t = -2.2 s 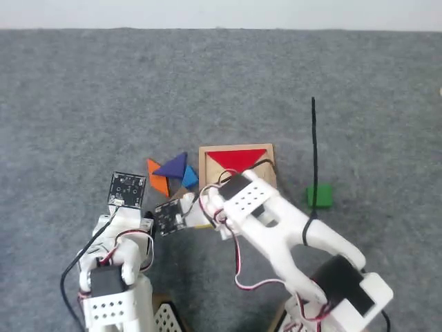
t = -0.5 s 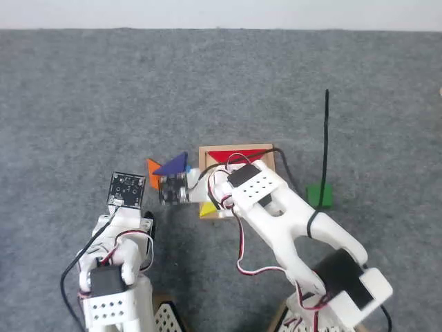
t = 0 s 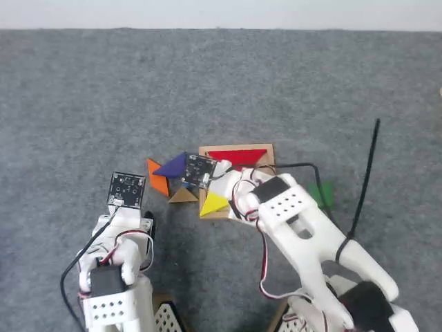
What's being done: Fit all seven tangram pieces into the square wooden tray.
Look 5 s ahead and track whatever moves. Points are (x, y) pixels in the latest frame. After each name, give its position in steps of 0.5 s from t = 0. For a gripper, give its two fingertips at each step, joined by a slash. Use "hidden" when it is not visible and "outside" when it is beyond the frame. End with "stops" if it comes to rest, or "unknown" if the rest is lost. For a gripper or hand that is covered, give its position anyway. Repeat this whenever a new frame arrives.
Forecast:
yellow large triangle: (218, 196) (216, 194) (215, 184) (212, 179) (215, 183) stops
left gripper: (140, 232)/(148, 232) (140, 232)/(148, 232) (140, 232)/(148, 232) (140, 232)/(148, 232) (140, 232)/(148, 232) (140, 232)/(148, 232) (140, 232)/(148, 232) (141, 232)/(150, 232) (124, 232)/(134, 234) (144, 181)/(157, 189) (152, 180)/(172, 191)
right gripper: (226, 208)/(230, 190) (224, 205)/(230, 188) (226, 192)/(235, 177) (225, 186)/(235, 172) (233, 201)/(241, 188) (254, 200)/(262, 190) (285, 196)/(294, 191) (307, 199)/(315, 195) (309, 201)/(318, 198) (309, 201)/(318, 199) (309, 205)/(317, 202)

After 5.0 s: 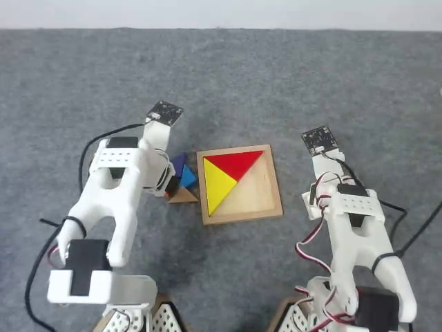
orange parallelogram: (157, 178) (157, 180) (147, 176) (139, 173) (139, 174) (135, 177) (137, 186) (147, 196) (150, 198) (153, 201) (149, 201)
left gripper: (152, 180)/(172, 191) (151, 179)/(170, 194) (143, 173)/(157, 184) (136, 168)/(147, 178) (135, 169)/(148, 181) (129, 172)/(139, 183) (131, 182)/(141, 195) (141, 194)/(156, 210) (145, 195)/(161, 209) (148, 196)/(166, 209) (144, 196)/(158, 207)

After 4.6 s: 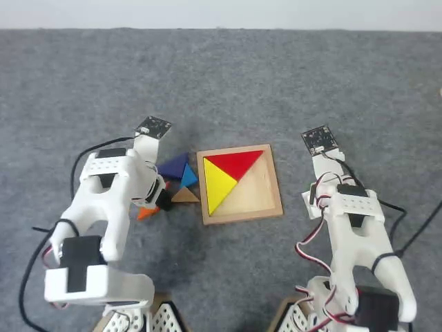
orange parallelogram: (153, 201) (148, 201) (149, 192) (143, 196) (144, 196) (144, 196) (144, 196) (146, 196) (143, 190) (142, 188) (141, 185)
left gripper: (148, 196)/(166, 209) (144, 196)/(156, 206) (149, 187)/(161, 197) (134, 190)/(145, 198) (136, 181)/(146, 187) (140, 192)/(156, 205) (140, 192)/(154, 205) (141, 191)/(154, 205) (138, 186)/(148, 195) (139, 183)/(154, 196) (138, 181)/(154, 193)

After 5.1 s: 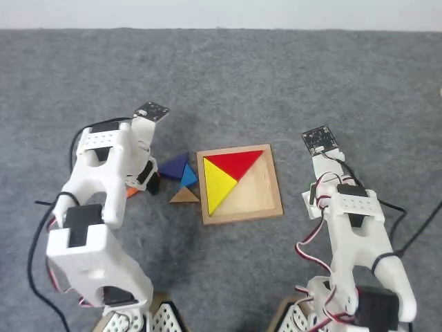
orange parallelogram: (140, 185) (150, 175) (200, 170) (249, 166) (253, 165) (259, 175) stops
left gripper: (137, 180)/(153, 192) (147, 168)/(160, 177) (196, 164)/(209, 172) (245, 161)/(258, 168) (249, 157)/(262, 163) (255, 153)/(269, 159) (253, 170)/(266, 178) (255, 171)/(269, 178) (260, 158)/(273, 166) (226, 170)/(240, 178) (183, 188)/(196, 197)
right gripper: (309, 205)/(317, 202) (310, 205)/(318, 202) (322, 209)/(331, 207) (334, 213)/(343, 212) (331, 212)/(340, 211) (330, 212)/(339, 210) (330, 212)/(339, 210) (330, 212)/(339, 210) (330, 212)/(339, 211) (328, 213)/(337, 212) (325, 214)/(333, 212)

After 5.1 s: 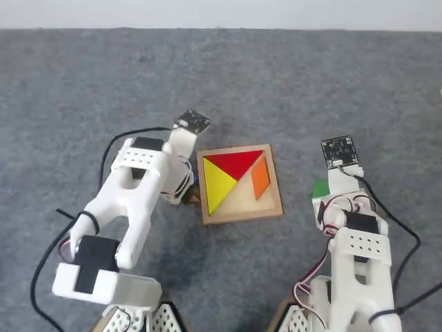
brown small triangle: (184, 196) (186, 194) hidden (189, 185) (193, 185) hidden hidden hidden (177, 192) (176, 195) hidden
left gripper: (174, 192)/(188, 201) (176, 191)/(190, 201) (178, 192)/(189, 201) (174, 183)/(186, 192) (185, 185)/(199, 195) (189, 191)/(203, 201) (194, 193)/(207, 204) (190, 187)/(204, 196) (181, 183)/(195, 194) (176, 188)/(189, 200) (173, 195)/(186, 206)

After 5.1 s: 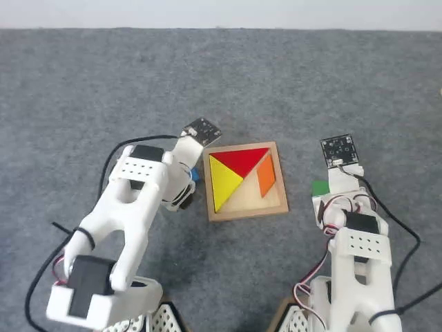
brown small triangle: hidden hidden hidden (243, 173) (251, 178) (252, 178) (249, 177) (251, 180) stops
left gripper: (172, 196)/(186, 207) (177, 191)/(190, 201) (206, 181)/(220, 190) (236, 170)/(250, 178) (249, 172)/(262, 178) (247, 170)/(259, 176) (240, 166)/(251, 172) (241, 168)/(253, 175) (236, 183)/(247, 191) (239, 187)/(250, 195) (249, 179)/(260, 187)

